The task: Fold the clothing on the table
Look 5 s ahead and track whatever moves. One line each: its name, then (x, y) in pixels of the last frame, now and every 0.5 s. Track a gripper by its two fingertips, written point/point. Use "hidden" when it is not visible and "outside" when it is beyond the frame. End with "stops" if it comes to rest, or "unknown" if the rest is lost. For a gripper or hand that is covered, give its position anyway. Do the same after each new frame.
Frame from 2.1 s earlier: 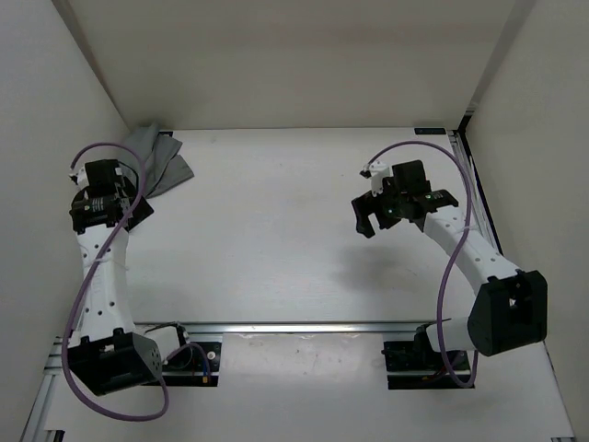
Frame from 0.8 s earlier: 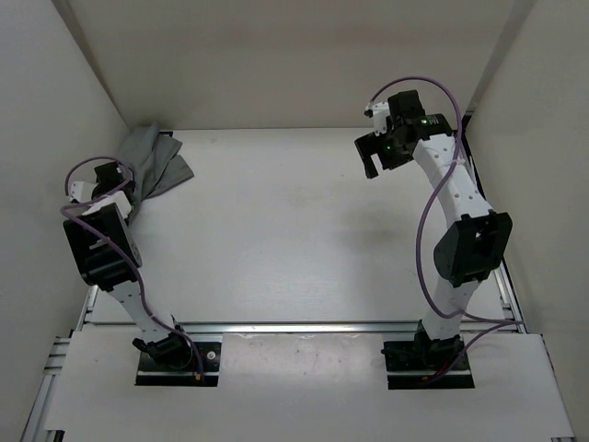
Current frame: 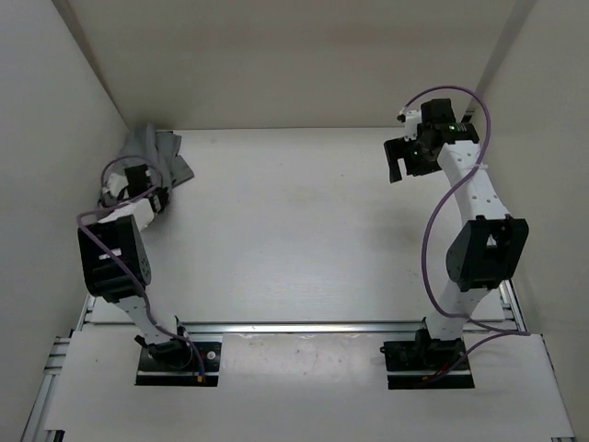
gray pleated skirt: (151, 166) (305, 208) (325, 219) (325, 219) (325, 219) (325, 219) (326, 219) (334, 222) (336, 226) (337, 229) (334, 218)
robot's left gripper: (165, 197)/(165, 197) (300, 242)/(326, 241) (241, 199)/(268, 196) (228, 217)/(255, 217) (239, 222)/(263, 219) (252, 217)/(270, 213) (246, 229)/(265, 224) (263, 229)/(263, 229) (283, 250)/(283, 250) (290, 246)/(290, 246) (282, 240)/(282, 240)
robot's right gripper: (391, 181)/(419, 174) (380, 212)/(406, 200) (368, 219)/(391, 209) (371, 225)/(396, 219) (388, 232)/(412, 235) (388, 232)/(412, 235) (388, 233)/(412, 235) (386, 237)/(410, 238) (380, 247)/(402, 252) (368, 258)/(383, 261) (381, 222)/(381, 222)

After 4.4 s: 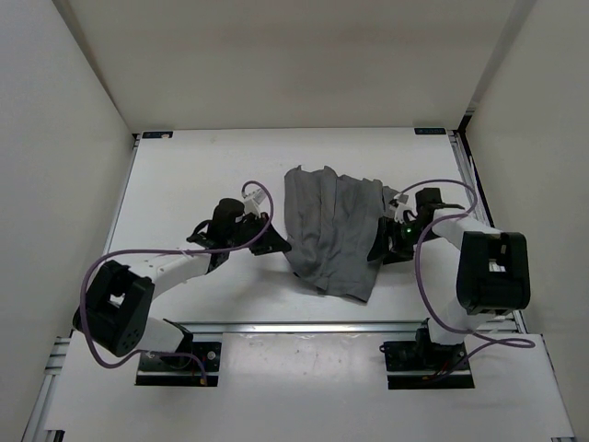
gray pleated skirt: (337, 230) (335, 219) (332, 208) (332, 208) (332, 208) (332, 208) (332, 208) (333, 207) (336, 202) stops
robot's left gripper: (290, 246)/(290, 246) (282, 240)/(282, 240) (281, 237)/(292, 235) (260, 247)/(283, 244) (240, 243)/(268, 245) (245, 246)/(272, 251) (255, 248)/(282, 253) (261, 236)/(288, 239) (260, 229)/(287, 230) (260, 228)/(287, 229) (268, 226)/(284, 226)
robot's right gripper: (368, 258)/(383, 261) (381, 222)/(381, 222) (385, 229)/(409, 238) (372, 255)/(394, 262) (374, 250)/(395, 257) (373, 242)/(394, 249) (375, 242)/(396, 249) (378, 240)/(400, 248) (377, 245)/(398, 252) stops

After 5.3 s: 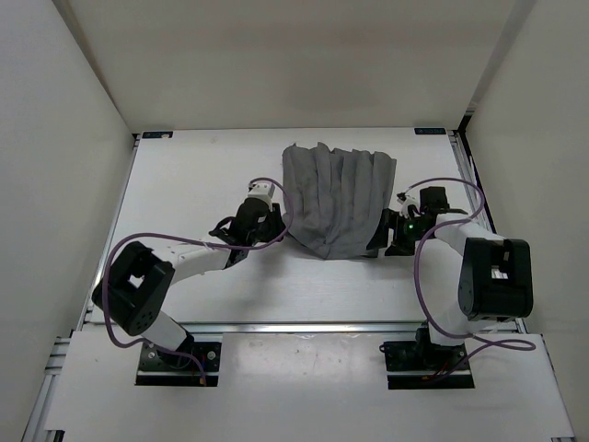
gray pleated skirt: (338, 200) (338, 200) (336, 197) (336, 209) (338, 217) (340, 222) (340, 222) (340, 222) (340, 221) (327, 210) (322, 148)
robot's left gripper: (273, 226)/(285, 227) (274, 228)/(285, 229) (275, 227)/(275, 227) (269, 239)/(269, 239) (236, 249)/(264, 255) (255, 263)/(277, 265) (272, 249)/(291, 250) (285, 254)/(296, 254) (295, 252)/(295, 252) (274, 232)/(274, 232) (271, 96)/(272, 96)
robot's right gripper: (368, 247)/(385, 253) (359, 248)/(371, 252) (367, 244)/(367, 244) (383, 246)/(383, 246) (390, 253)/(405, 263) (386, 255)/(401, 264) (385, 260)/(401, 268) (391, 260)/(401, 266) (393, 263)/(393, 263) (392, 245)/(392, 245) (393, 126)/(393, 126)

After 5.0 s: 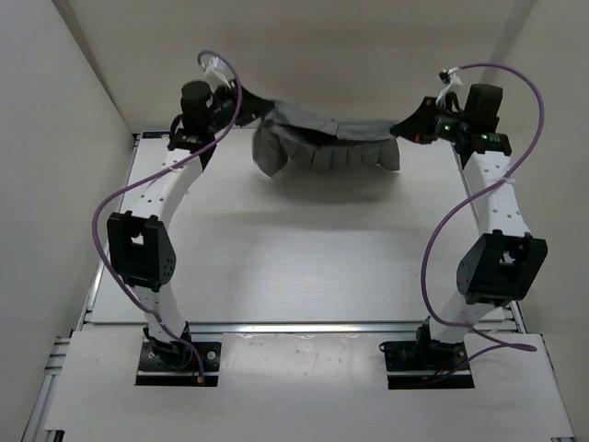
gray pleated skirt: (324, 140) (307, 223) (298, 242) (296, 243) (295, 243) (295, 243) (304, 239) (313, 232) stops
robot's left gripper: (271, 104)/(272, 104) (257, 252)/(257, 252) (236, 263)/(236, 262) (226, 271)/(244, 264) (213, 243)/(240, 244) (209, 259)/(238, 264) (234, 286)/(248, 284) (273, 285)/(285, 279) (256, 276)/(279, 268) (260, 280)/(279, 272) (267, 282)/(279, 275)
robot's right gripper: (392, 130)/(392, 130) (377, 235)/(377, 235) (388, 258)/(388, 258) (378, 258)/(398, 258) (368, 272)/(391, 263) (359, 269)/(378, 271) (362, 266)/(381, 271) (371, 261)/(390, 268) (372, 264)/(390, 272) (369, 273)/(385, 280) (374, 274)/(378, 276)

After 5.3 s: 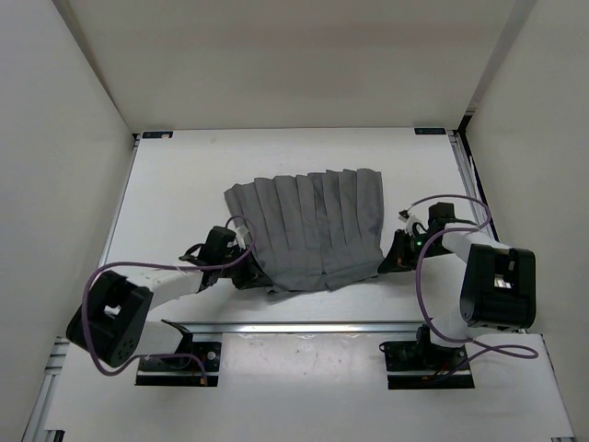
robot's left gripper: (270, 282)/(270, 282) (264, 265)/(264, 265) (237, 189)/(240, 167) (237, 226)/(259, 215) (235, 210)/(256, 200) (231, 223)/(249, 212) (239, 220)/(256, 210) (243, 201)/(265, 192) (239, 202)/(263, 196) (246, 187)/(270, 183) (246, 207)/(270, 202)
robot's right gripper: (379, 269)/(379, 269) (384, 244)/(384, 244) (377, 177)/(393, 183) (380, 200)/(397, 195) (359, 197)/(373, 190) (379, 204)/(393, 209) (340, 197)/(340, 197) (339, 181)/(345, 181) (353, 178)/(359, 177) (348, 186)/(354, 184) (342, 191)/(353, 189)

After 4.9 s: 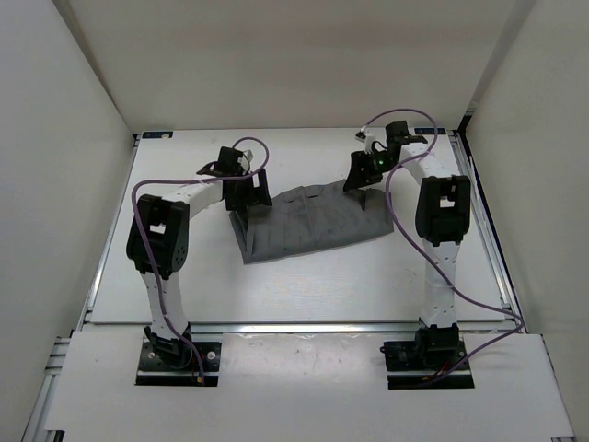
gray pleated skirt: (310, 222) (310, 222) (310, 222) (310, 222) (310, 221) (319, 219) (326, 224) (329, 229) (329, 232) (329, 232) (327, 225)
robot's left gripper: (246, 208)/(270, 204) (249, 211)/(271, 206) (254, 210)/(264, 207) (252, 209)/(268, 205) (259, 207)/(259, 207) (270, 195)/(271, 195) (265, 204)/(274, 203) (271, 205)/(277, 204) (293, 192)/(298, 192) (295, 230)/(296, 229) (266, 208)/(268, 207)
robot's right gripper: (344, 190)/(354, 188) (342, 192)/(350, 190) (347, 191)/(347, 191) (347, 193)/(347, 193) (348, 194)/(348, 194) (368, 185)/(368, 185) (372, 200)/(372, 200) (378, 214)/(381, 213) (372, 202)/(372, 202) (354, 225)/(354, 225) (365, 221)/(365, 221)

